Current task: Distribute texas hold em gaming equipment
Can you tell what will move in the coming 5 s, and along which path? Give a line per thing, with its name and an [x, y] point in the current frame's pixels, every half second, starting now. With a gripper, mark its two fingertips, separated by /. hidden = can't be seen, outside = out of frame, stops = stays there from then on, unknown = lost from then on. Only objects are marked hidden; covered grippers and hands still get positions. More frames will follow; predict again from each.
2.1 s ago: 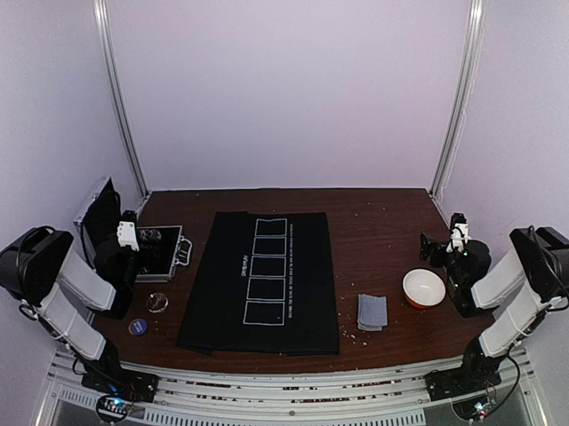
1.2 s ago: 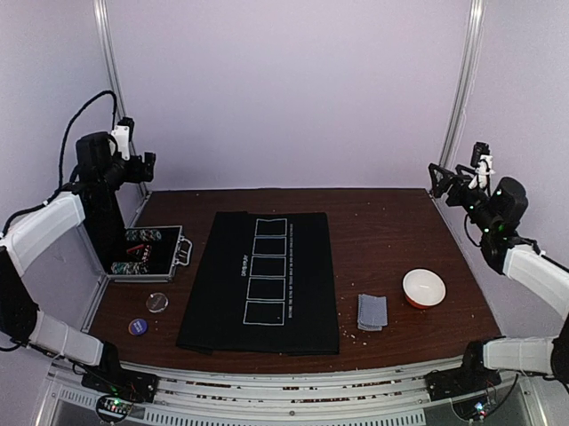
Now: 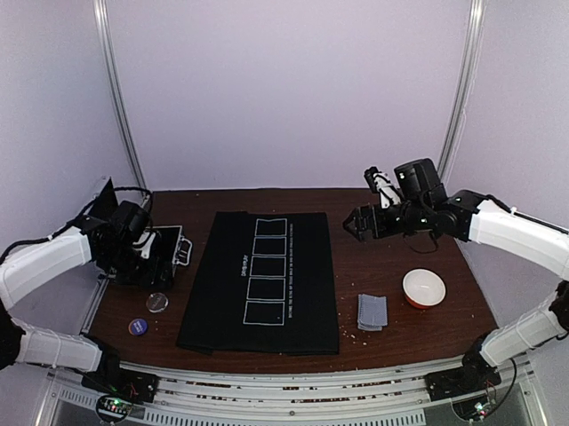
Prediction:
clear round dealer button: [156, 303] [156, 303] [160, 302] [162, 301] [188, 283] [232, 252] [239, 246] [246, 243] [290, 227] [305, 229] [304, 240]
left gripper: [147, 287]/[169, 286] [148, 310]/[174, 305] [152, 305]/[170, 302] [155, 304]/[171, 301] [184, 289]/[196, 284] [232, 261]/[236, 255] [238, 253]/[242, 247] [238, 253]/[243, 246] [224, 279]/[234, 261] [211, 295]/[223, 272] [205, 301]/[217, 279]
right gripper: [350, 233]/[344, 223] [347, 240]/[338, 230] [345, 241]/[336, 230] [342, 236]/[334, 225] [310, 233]/[304, 222] [256, 235]/[256, 224] [242, 239]/[242, 230] [247, 240]/[247, 234] [289, 224]/[288, 219] [306, 226]/[304, 222] [308, 238]/[306, 233]

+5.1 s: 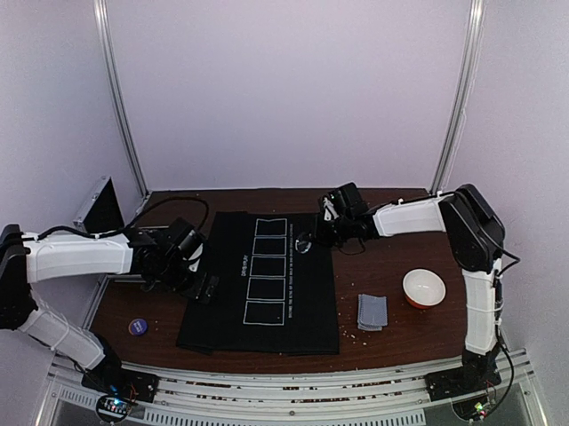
purple small blind button: [138, 327] [138, 327] [138, 327] [138, 327] [142, 323] [149, 315] [153, 310] [153, 311] [153, 311] [152, 312] hidden
left gripper: [204, 303]/[216, 280] [187, 306]/[205, 285] [142, 319]/[175, 304] [119, 330]/[157, 317] [128, 327]/[157, 316] [135, 319]/[161, 310] [139, 314]/[165, 306] [139, 314]/[164, 307] [139, 315]/[163, 308] [140, 317]/[160, 310] [140, 299]/[155, 293]
right gripper: [309, 241]/[307, 236] [314, 244]/[311, 237] [319, 245]/[315, 230] [323, 246]/[317, 227] [323, 247]/[317, 227] [323, 247]/[317, 228] [323, 248]/[317, 228] [323, 248]/[317, 228] [323, 248]/[317, 229] [322, 247]/[317, 227] [320, 245]/[316, 225]

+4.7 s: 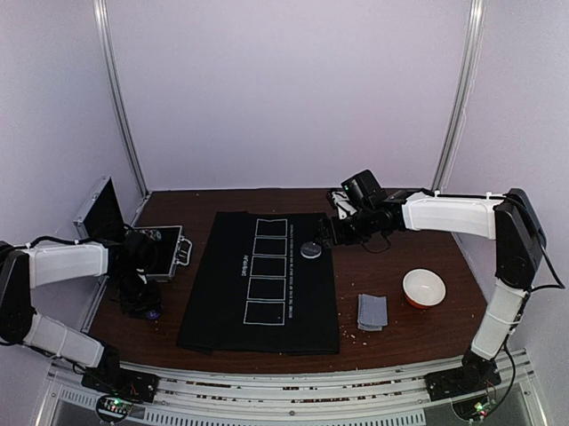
purple small blind button: [151, 312] hidden [240, 248] [246, 236] [250, 235] [259, 263] [273, 300] [287, 337] stops
left gripper: [140, 317]/[159, 310] [140, 282]/[152, 278] [210, 261]/[217, 255] [241, 244]/[245, 238] [242, 242]/[246, 236] [229, 254]/[235, 243] [211, 269]/[218, 252] [193, 283]/[202, 260] [192, 286]/[201, 263] [159, 303]/[181, 301] [136, 315]/[171, 308]
right gripper: [322, 246]/[317, 226] [317, 244]/[314, 224] [278, 224]/[278, 213] [255, 228]/[257, 218] [253, 237]/[254, 230] [263, 264]/[263, 259] [277, 300]/[276, 295] [292, 337]/[289, 331] [299, 336]/[291, 331] [304, 298]/[288, 288] [305, 298]/[287, 287]

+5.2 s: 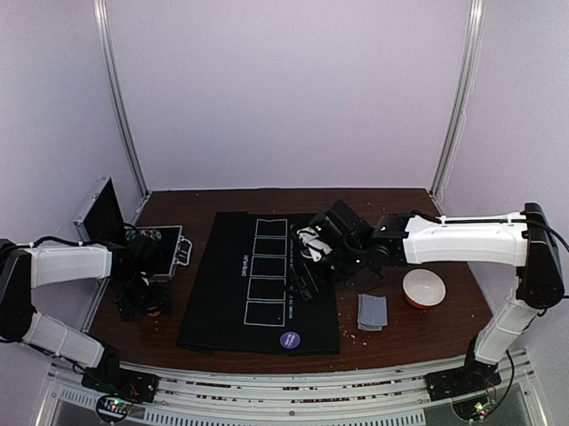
orange big blind button: [154, 308] hidden hidden hidden [148, 303] [141, 301] [121, 298] [116, 297] stops
left gripper: [128, 319]/[168, 309] [131, 316]/[164, 307] [134, 312]/[161, 305] [134, 311]/[161, 303] [133, 308]/[158, 300] [131, 308]/[157, 300] [127, 308]/[156, 300] [117, 302]/[147, 292] [99, 295]/[127, 281] [91, 298]/[119, 282] [96, 305]/[126, 287]

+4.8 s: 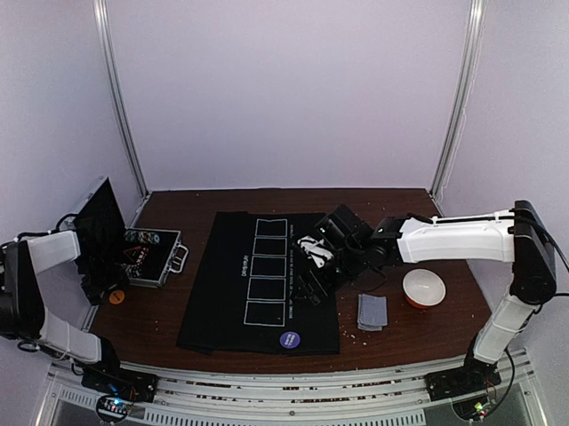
orange big blind button: [116, 297] [116, 296] [118, 294] [119, 293] [132, 296] [153, 302] [169, 305] stops
left gripper: [94, 304]/[125, 287] [99, 305]/[126, 289] [101, 302]/[127, 288] [104, 299]/[128, 287] [118, 300]/[141, 292] [141, 304]/[164, 301] [156, 308]/[181, 305] [160, 306]/[185, 305] [163, 305]/[188, 304] [162, 305]/[186, 304] [159, 304]/[182, 303]

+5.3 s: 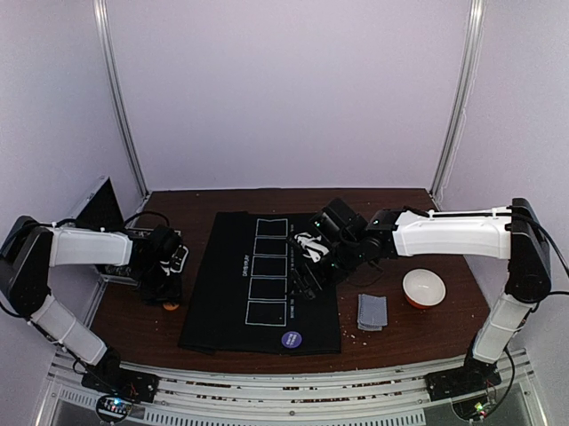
orange big blind button: [171, 303] [171, 303] [169, 303] [168, 304] [161, 304] [158, 304] [159, 304] [162, 304] stops
left gripper: [157, 304]/[180, 302] [157, 304]/[179, 302] [155, 304]/[178, 302] [153, 304]/[177, 303] [147, 303]/[175, 301] [141, 302]/[175, 301] [140, 303]/[175, 301] [145, 303]/[174, 301] [149, 303]/[173, 301] stops
right gripper: [309, 299]/[289, 291] [308, 297]/[288, 290] [307, 297]/[288, 290] [307, 296]/[287, 289] [307, 296]/[287, 289] [307, 296]/[287, 289] [305, 297]/[285, 290] [300, 299]/[280, 292] stops

